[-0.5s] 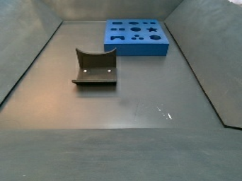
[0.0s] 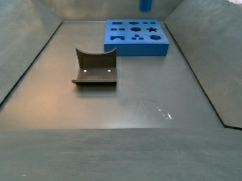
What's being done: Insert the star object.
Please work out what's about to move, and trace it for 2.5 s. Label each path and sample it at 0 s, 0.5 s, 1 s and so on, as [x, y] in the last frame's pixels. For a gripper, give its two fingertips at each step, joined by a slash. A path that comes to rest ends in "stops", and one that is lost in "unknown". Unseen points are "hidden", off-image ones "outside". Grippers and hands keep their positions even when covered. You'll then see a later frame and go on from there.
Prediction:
blue star peg: [146, 1] [154, 12] [154, 15] [154, 16] [155, 17] [157, 18]
robot gripper: outside [149, 9]/[162, 8] [149, 12]/[161, 11] [149, 13]/[162, 11] [151, 13]/[163, 12] [152, 15]/[163, 13]

